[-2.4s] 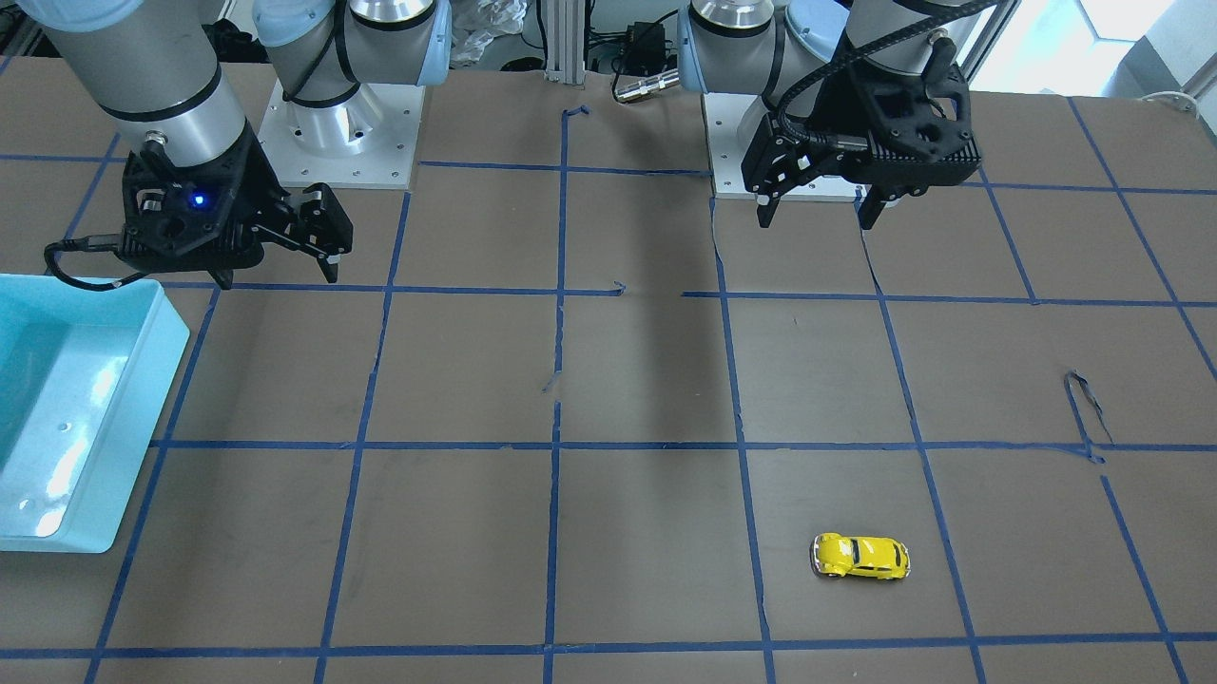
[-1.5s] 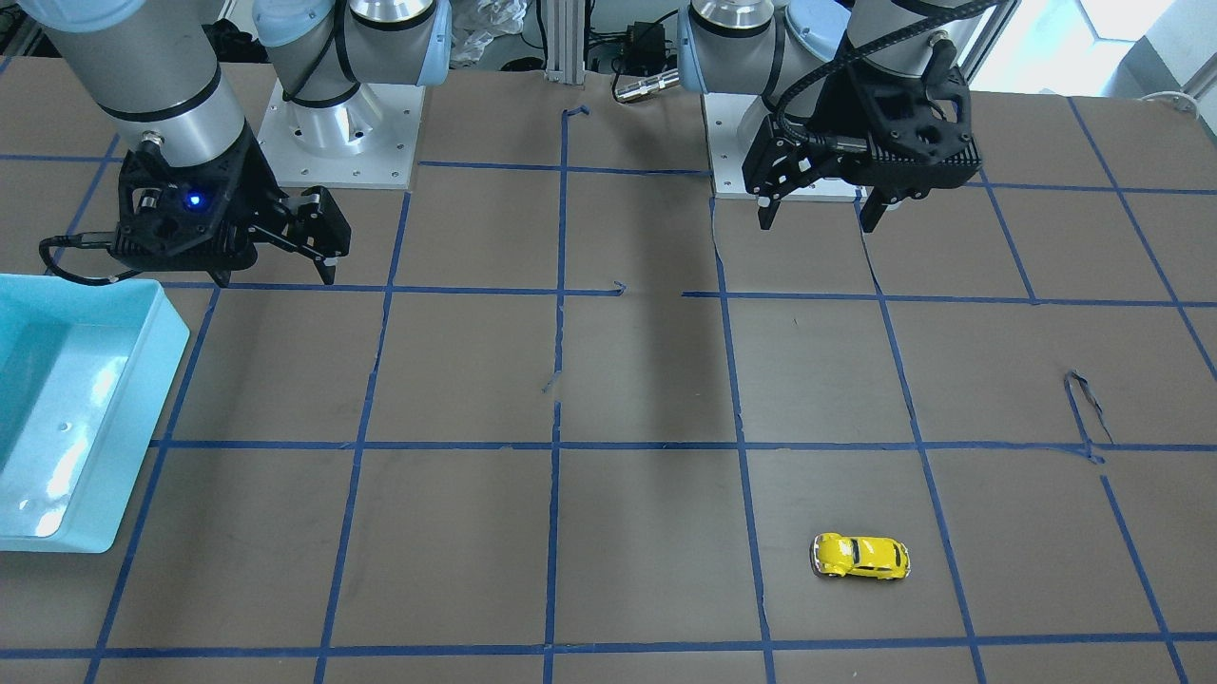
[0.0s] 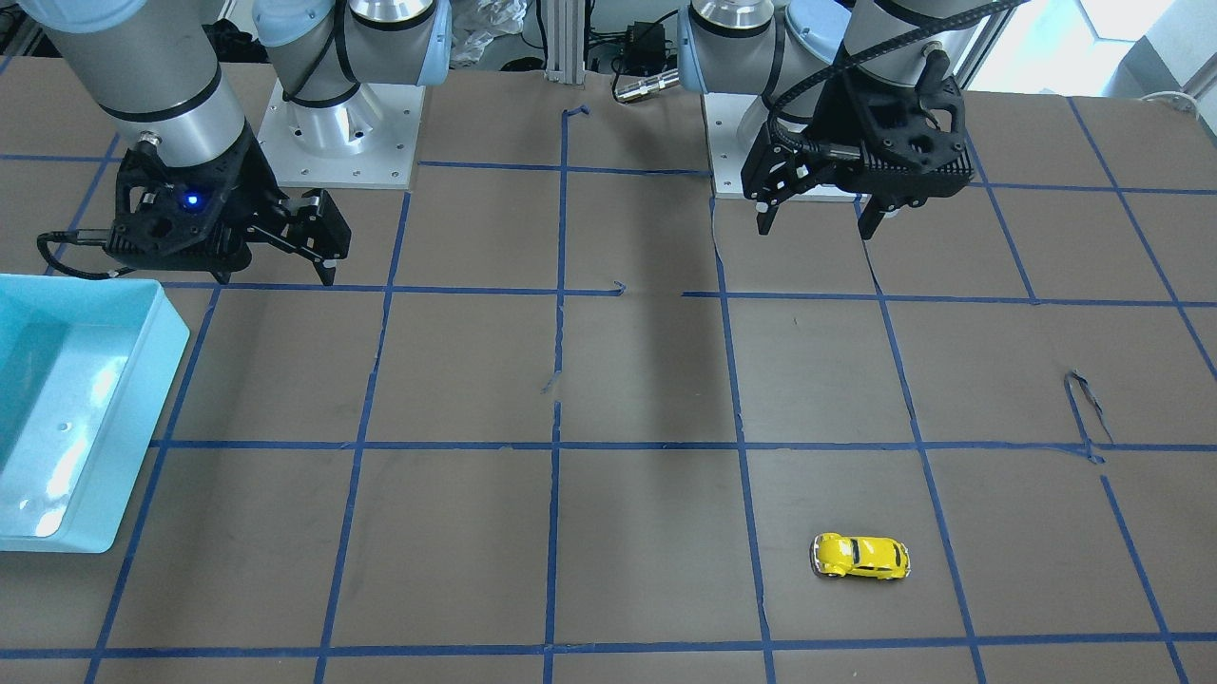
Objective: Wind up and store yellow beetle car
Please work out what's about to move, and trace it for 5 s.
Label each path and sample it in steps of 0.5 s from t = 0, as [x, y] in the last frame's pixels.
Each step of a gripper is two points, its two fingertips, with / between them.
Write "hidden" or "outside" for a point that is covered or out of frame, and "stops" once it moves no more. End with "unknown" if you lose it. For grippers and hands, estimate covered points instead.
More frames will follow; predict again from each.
robot's left gripper: [858, 232]/[766, 227] [858, 232]/[766, 227] [858, 233]/[766, 227] [860, 235]/[768, 229] [876, 298]/[780, 278] [907, 411]/[826, 360] [922, 502]/[874, 428] [896, 553]/[876, 476] [877, 577]/[867, 502] [871, 586]/[862, 515] [866, 574]/[860, 531]
robot's right gripper: [327, 277]/[232, 276] [327, 277]/[232, 276] [327, 277]/[232, 275] [325, 276]/[230, 275] [327, 274]/[232, 272] [332, 273]/[237, 271] [353, 277]/[262, 275] stops

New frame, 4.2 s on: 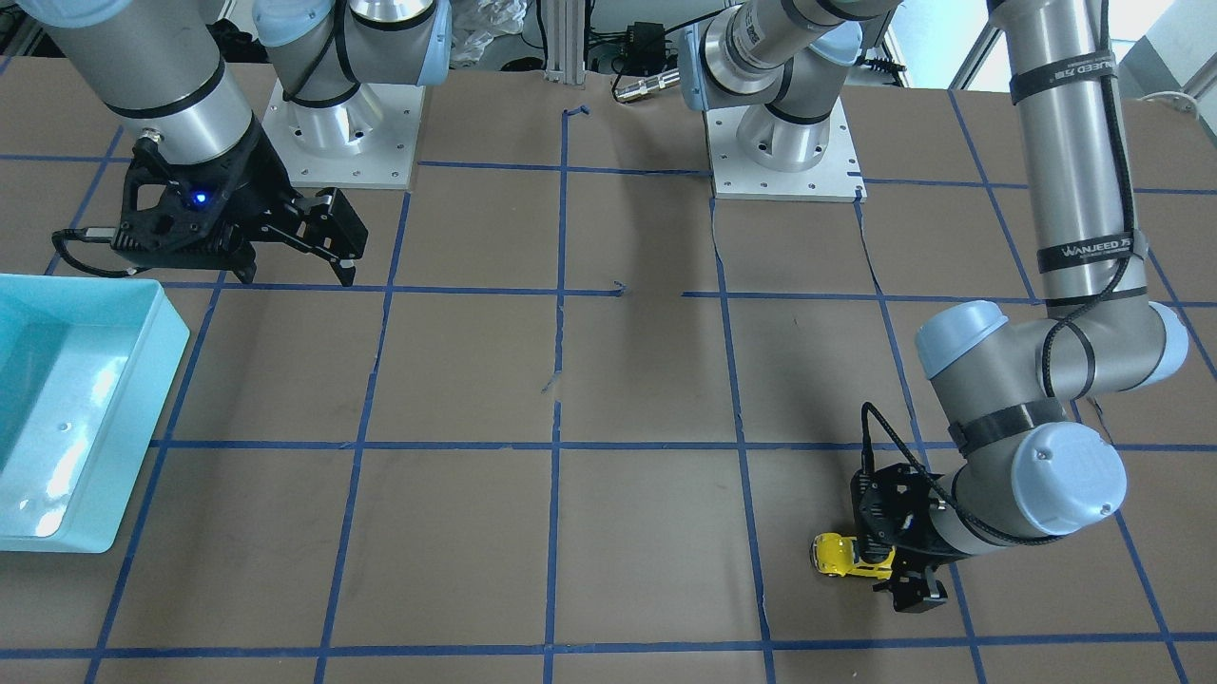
yellow beetle toy car: [861, 557] [861, 557] [861, 557] [861, 557] [861, 557] [867, 557] [877, 556] [887, 555] [898, 555] [911, 555] [924, 555]
robot's left gripper: [875, 583]/[865, 509] [870, 585]/[862, 518] [864, 570]/[860, 535] [865, 570]/[860, 536] [865, 571]/[861, 537] [870, 572]/[865, 538] [875, 572]/[871, 538] [887, 572]/[883, 538] [903, 570]/[898, 537] [918, 571]/[913, 537] [929, 571]/[923, 537]

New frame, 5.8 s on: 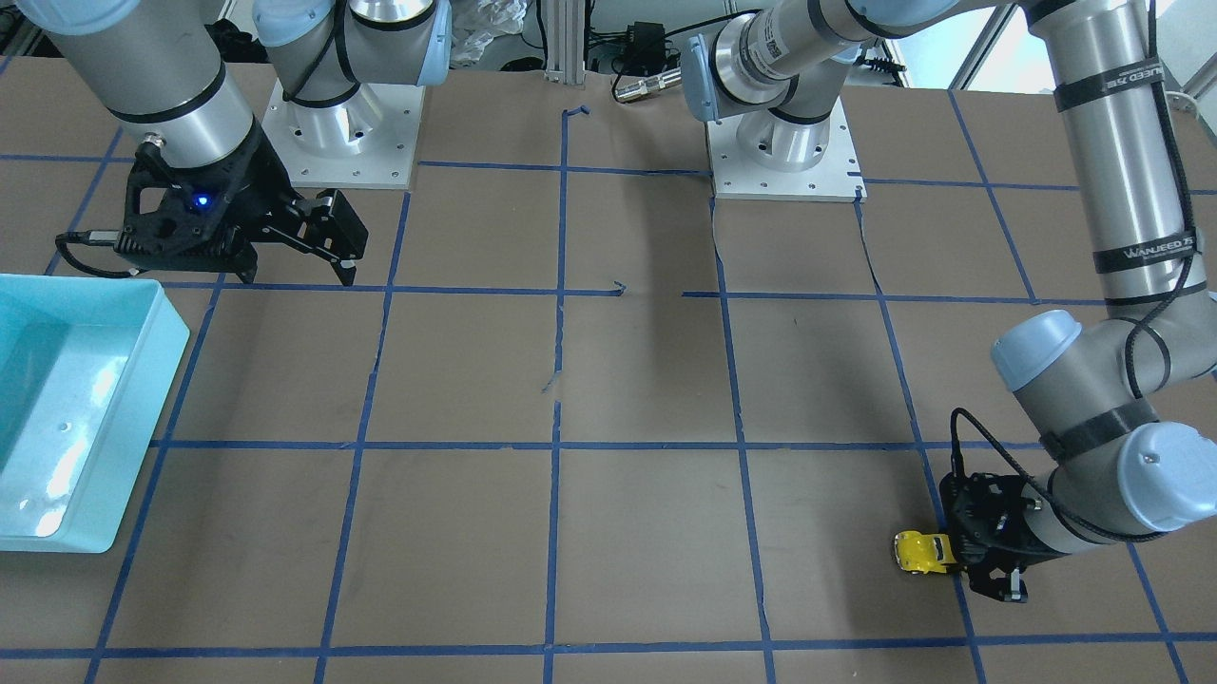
yellow beetle toy car: [941, 553] [948, 553] [949, 553] [898, 548] [796, 538] [694, 528] [587, 518] [480, 508] [373, 498] stops
robot's left gripper: [947, 569]/[940, 535] [954, 568]/[948, 535] [955, 568]/[949, 534] [958, 571]/[950, 530] [970, 586]/[955, 512] [972, 585]/[956, 512] [970, 579]/[947, 505] [945, 523]/[896, 449] [889, 401]/[809, 347] [867, 273]/[774, 240] [864, 242]/[771, 217]
robot's right gripper: [347, 277]/[257, 275] [347, 277]/[256, 275] [347, 277]/[257, 275] [348, 276]/[257, 275] [347, 277]/[257, 275] [344, 279]/[254, 276] [344, 279]/[254, 276] [341, 279]/[251, 276] [295, 281]/[202, 276] [277, 301]/[178, 316] [330, 388]/[254, 443]

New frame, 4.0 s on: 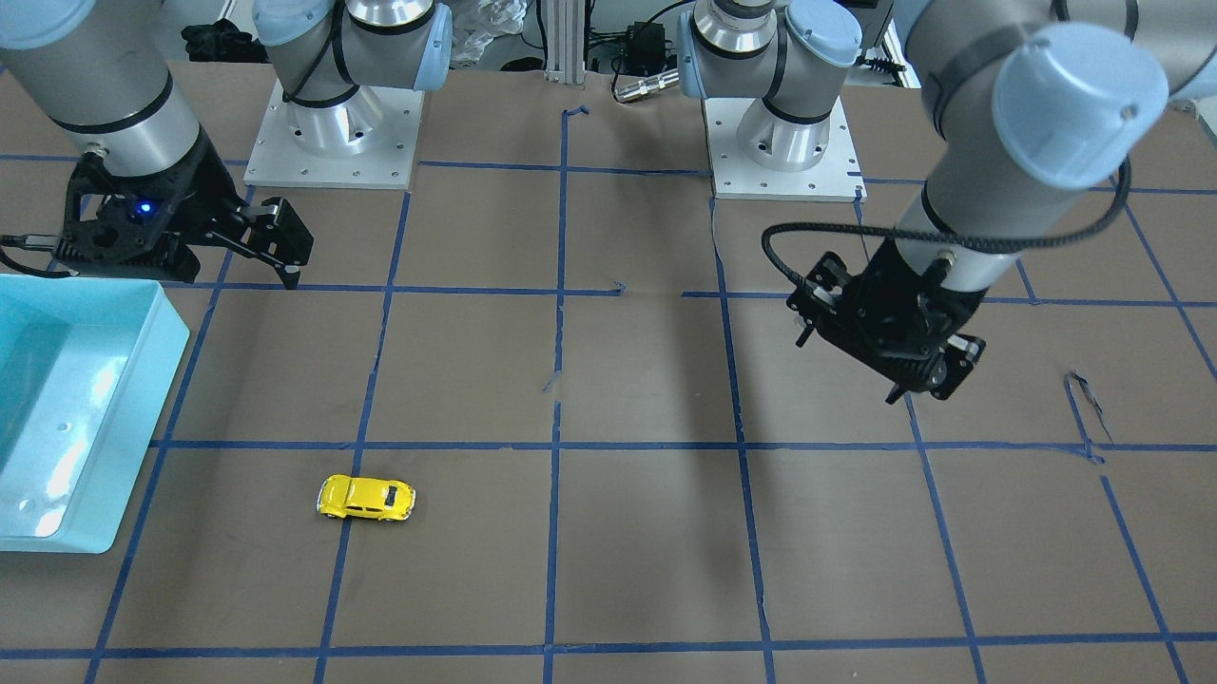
yellow beetle toy car: [367, 498] [367, 498] [367, 498] [367, 498] [367, 498] [367, 498] [370, 493] [274, 472] [166, 450] [122, 434] [81, 418]
robot's left gripper: [886, 393]/[805, 341] [866, 268]/[773, 235] [864, 242]/[771, 217] [869, 241]/[775, 220] [870, 241]/[776, 220] [871, 241]/[777, 220] [871, 241]/[776, 220] [870, 240]/[776, 219] [872, 239]/[778, 218] [875, 236]/[780, 215] [876, 230]/[779, 208]
robot's right gripper: [292, 280]/[198, 275] [279, 305]/[179, 322] [332, 391]/[258, 448] [352, 432]/[311, 503] [375, 457]/[345, 529] [387, 449]/[360, 517] [384, 465]/[368, 511] [332, 472]/[316, 508] [182, 432]/[152, 470] [47, 403]/[16, 440] [31, 388]/[7, 424]

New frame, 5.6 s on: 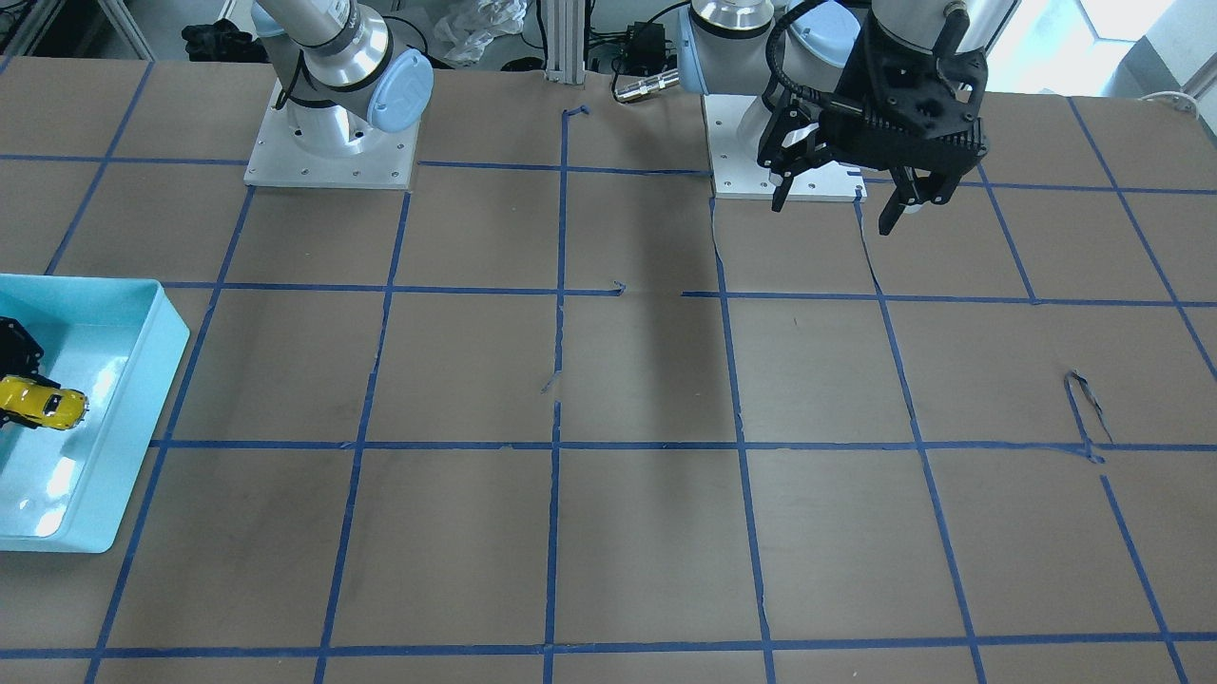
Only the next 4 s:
yellow beetle toy car: [36, 401] [45, 409] [49, 415] [53, 419] stops
robot's right gripper: [51, 391]/[31, 425] [56, 396]/[37, 429] [54, 374]/[7, 439] [4, 334]/outside [66, 303]/outside [169, 300]/[72, 302] [269, 294]/[176, 295] [305, 259]/[209, 265] [331, 251]/[236, 251]

